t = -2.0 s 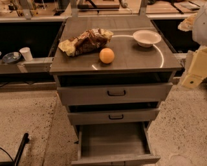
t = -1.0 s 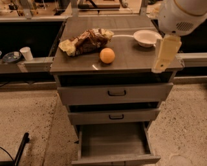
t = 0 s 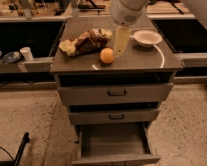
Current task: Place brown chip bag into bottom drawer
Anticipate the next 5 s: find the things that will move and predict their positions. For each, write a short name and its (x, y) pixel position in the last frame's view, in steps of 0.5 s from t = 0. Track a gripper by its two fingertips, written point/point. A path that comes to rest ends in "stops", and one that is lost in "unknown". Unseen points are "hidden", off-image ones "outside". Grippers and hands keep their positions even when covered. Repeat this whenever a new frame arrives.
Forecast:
brown chip bag: (86, 42) (86, 42) (86, 42) (86, 42) (86, 42) (86, 42) (86, 42) (86, 43) (87, 43) (91, 37) (92, 28)
robot gripper: (117, 56)/(110, 8) (103, 57)/(94, 11) (94, 57)/(85, 14) (90, 58)/(80, 17) (88, 59)/(79, 20) (87, 60)/(78, 23) (85, 56)/(78, 30) (86, 54)/(80, 35) (84, 49)/(81, 39) (84, 36)/(81, 28) (83, 23)/(81, 16)

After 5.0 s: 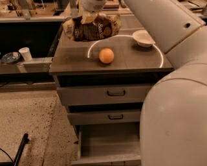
brown chip bag: (92, 28) (90, 23) (86, 25) (81, 32) (78, 35) (64, 39) (52, 48) (59, 63) (65, 77) (91, 93) (103, 98)
robot gripper: (83, 23)/(81, 16) (81, 18)/(79, 9) (77, 18)/(77, 9) (72, 25)/(70, 17) (69, 28)/(66, 19) (55, 33)/(52, 25) (44, 42)/(40, 35) (50, 57)/(46, 51) (57, 73)/(53, 67) (81, 89)/(78, 84) (93, 94)/(91, 88)

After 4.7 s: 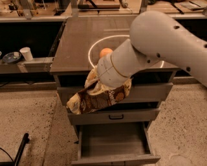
brown chip bag: (99, 96) (105, 98) (109, 104) (111, 117) (112, 135) (112, 146) (111, 145) (111, 143) (110, 144) (110, 146) (110, 147)
robot gripper: (88, 93)/(86, 87) (96, 95)/(93, 89) (100, 100)/(98, 95) (103, 113)/(102, 108) (106, 132)/(105, 127) (107, 144)/(106, 139) (107, 143)/(106, 139) (107, 141)/(106, 137) (106, 142)/(106, 138) (106, 144)/(106, 140) (106, 145)/(106, 140)

